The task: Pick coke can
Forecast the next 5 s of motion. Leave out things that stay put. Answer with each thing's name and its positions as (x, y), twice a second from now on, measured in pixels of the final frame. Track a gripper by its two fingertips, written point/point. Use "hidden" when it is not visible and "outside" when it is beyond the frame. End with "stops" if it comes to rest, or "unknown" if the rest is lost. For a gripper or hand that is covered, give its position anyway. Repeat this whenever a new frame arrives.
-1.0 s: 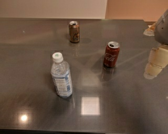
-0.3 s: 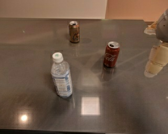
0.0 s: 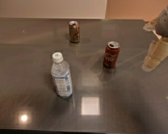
red Coca-Cola can: (112, 54) (112, 54) (112, 54) (112, 54) (112, 54) (112, 54) (112, 54) (112, 54) (112, 54) (112, 53) (114, 50)
robot gripper: (145, 70)/(145, 28) (136, 62)/(137, 24) (126, 57)/(127, 23) (120, 57)/(121, 26) (118, 59)/(118, 30) (117, 59)/(118, 31) (114, 61)/(116, 35) (113, 60)/(115, 38) (111, 57)/(114, 42) (112, 55)/(115, 40) (114, 52)/(117, 37)

